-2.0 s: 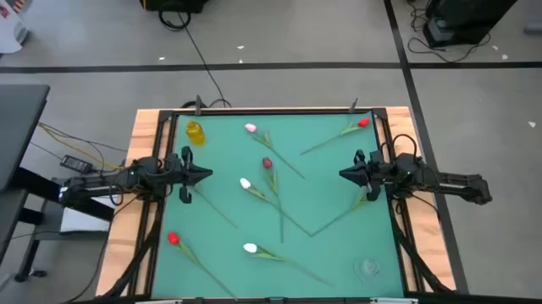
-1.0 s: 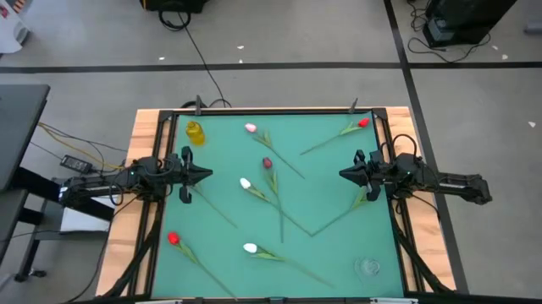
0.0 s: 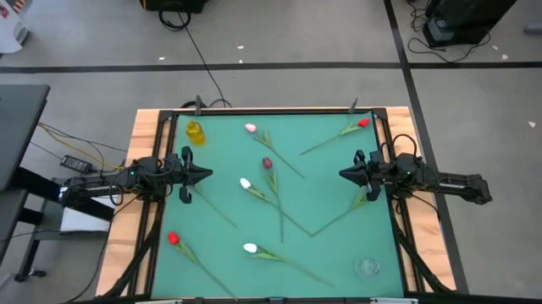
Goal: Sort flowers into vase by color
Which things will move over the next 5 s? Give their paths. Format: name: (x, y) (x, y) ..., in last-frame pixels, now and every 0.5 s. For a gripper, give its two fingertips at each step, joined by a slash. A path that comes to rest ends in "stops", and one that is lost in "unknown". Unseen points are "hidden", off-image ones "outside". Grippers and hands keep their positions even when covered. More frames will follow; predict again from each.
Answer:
robot's left gripper: (212, 172)/(212, 174) (212, 172)/(212, 174) (212, 172)/(212, 174) (212, 172)/(212, 174) (212, 172)/(212, 174) (210, 159)/(210, 160) (208, 154)/(208, 154) (218, 167)/(218, 167) (226, 166)/(226, 166) (226, 165)/(227, 165) (222, 167)/(223, 167)
robot's right gripper: (340, 173)/(339, 172) (340, 173)/(339, 172) (339, 172)/(339, 170) (339, 172)/(339, 170) (339, 172)/(339, 170) (339, 172)/(339, 170) (356, 142)/(355, 141) (333, 162)/(333, 162) (325, 169)/(326, 169) (316, 177)/(317, 176) (321, 184)/(323, 184)

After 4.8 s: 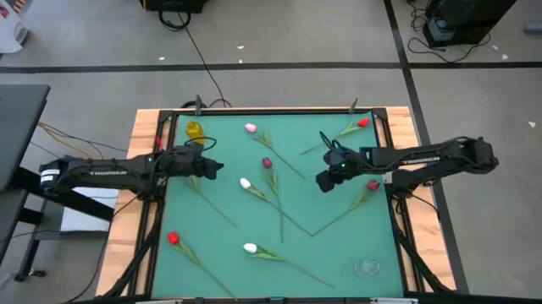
dark red tulip: (351, 207) (351, 207) (351, 207) (351, 207) (349, 206) (348, 205) (329, 182) (336, 167) (333, 162) (330, 157) (330, 157)
robot's left gripper: (223, 165)/(224, 165) (221, 164)/(222, 164) (221, 164)/(223, 164) (221, 163)/(223, 165) (221, 165)/(223, 167) (222, 164)/(223, 166) (230, 157)/(231, 159) (249, 165)/(249, 170) (297, 161)/(297, 170) (322, 171)/(321, 180) (323, 170)/(322, 179)
robot's right gripper: (317, 182)/(318, 182) (340, 192)/(342, 192) (349, 202)/(356, 203) (355, 202)/(367, 208) (350, 200)/(359, 205) (352, 199)/(353, 199) (330, 178)/(330, 178) (334, 169)/(335, 168) (328, 161)/(328, 161) stops

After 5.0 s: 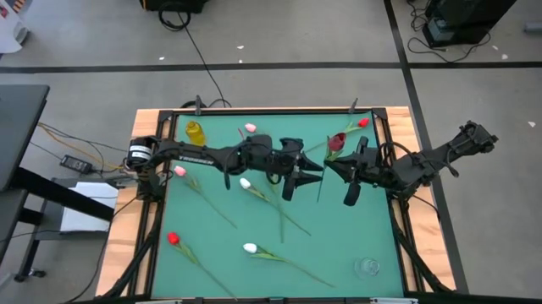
dark red tulip: (330, 157) (328, 156) (329, 162) (329, 168) (345, 197) (365, 217) (389, 231) (390, 238) (391, 245) (388, 256) (379, 258)
robot's left gripper: (323, 170)/(322, 179) (324, 172)/(323, 178) (321, 180)/(321, 180) (319, 184)/(319, 185) (305, 185)/(305, 194) (301, 184)/(302, 192) (302, 191)/(304, 200) stops
robot's right gripper: (324, 161)/(325, 160) (321, 162)/(322, 160) (320, 167)/(322, 160) (320, 171)/(320, 170) (331, 196)/(331, 195) (367, 240)/(366, 239) (381, 236)/(380, 235) (383, 238)/(382, 237) (386, 240)/(385, 239) (383, 262)/(380, 255) (393, 271)/(385, 258)

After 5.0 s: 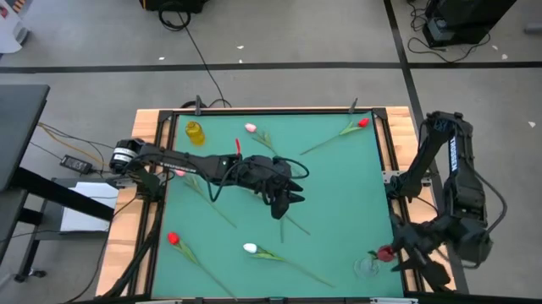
dark red tulip: (379, 258) (380, 251) (384, 252) (389, 247) (388, 243) stops
robot's left gripper: (302, 191)/(304, 200) (299, 183)/(302, 191) (287, 180)/(291, 187) (282, 176)/(286, 183) (272, 178)/(277, 184) (258, 158)/(264, 165) (255, 151)/(260, 157) (246, 152)/(250, 159) (231, 159)/(234, 168) (220, 172)/(222, 180) (215, 181)/(217, 189)
robot's right gripper: (393, 271)/(385, 258) (399, 261)/(389, 248) (404, 264)/(395, 252) (412, 252)/(409, 242) (413, 241)/(410, 231) (376, 188)/(378, 181) (352, 170)/(358, 166) (315, 173)/(322, 169) (286, 187)/(293, 183) (273, 191)/(280, 188) (274, 192)/(278, 189)

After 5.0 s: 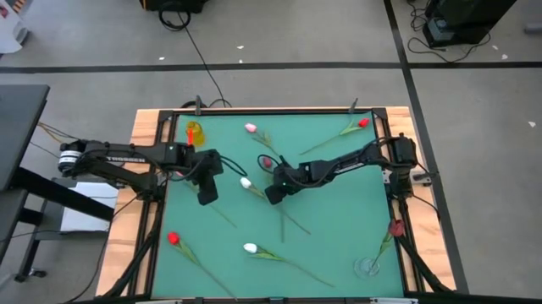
dark red tulip: (275, 192) (272, 182) (272, 170) (272, 157) (273, 152) (275, 158) (276, 164) (276, 160) (304, 146) (335, 150) (412, 166)
robot's left gripper: (215, 181)/(217, 189) (231, 180)/(233, 188) (258, 161)/(260, 168) (263, 144)/(263, 152) (273, 138)/(273, 145) (273, 148)/(273, 148) (278, 157)/(278, 157) (278, 149)/(277, 155) (238, 137)/(235, 150) stops
robot's right gripper: (274, 192)/(278, 189) (270, 184)/(271, 184) (274, 166)/(274, 165) (277, 161)/(277, 161) (276, 161)/(276, 160) (275, 174)/(275, 164) (276, 172)/(275, 166) (275, 165)/(275, 165) (302, 154)/(302, 153) (327, 156)/(327, 156) (410, 176)/(409, 176)

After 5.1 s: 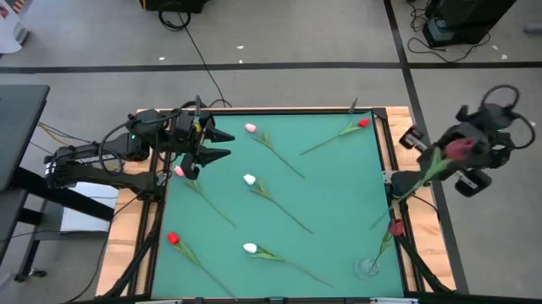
dark red tulip: (430, 170) (395, 224) (381, 258) (385, 246) (385, 246) (385, 246) (384, 250) (380, 257) (377, 259) (381, 238) (384, 236)
robot's right gripper: (419, 183)/(419, 182) (384, 248)/(384, 248) (380, 254)/(380, 254) (383, 250)/(383, 249) (384, 248)/(384, 248) (388, 248)/(387, 247) (383, 254)/(381, 252) (396, 259)/(382, 250) (405, 261)/(389, 252) (414, 229)/(397, 218) (364, 179)/(358, 169)

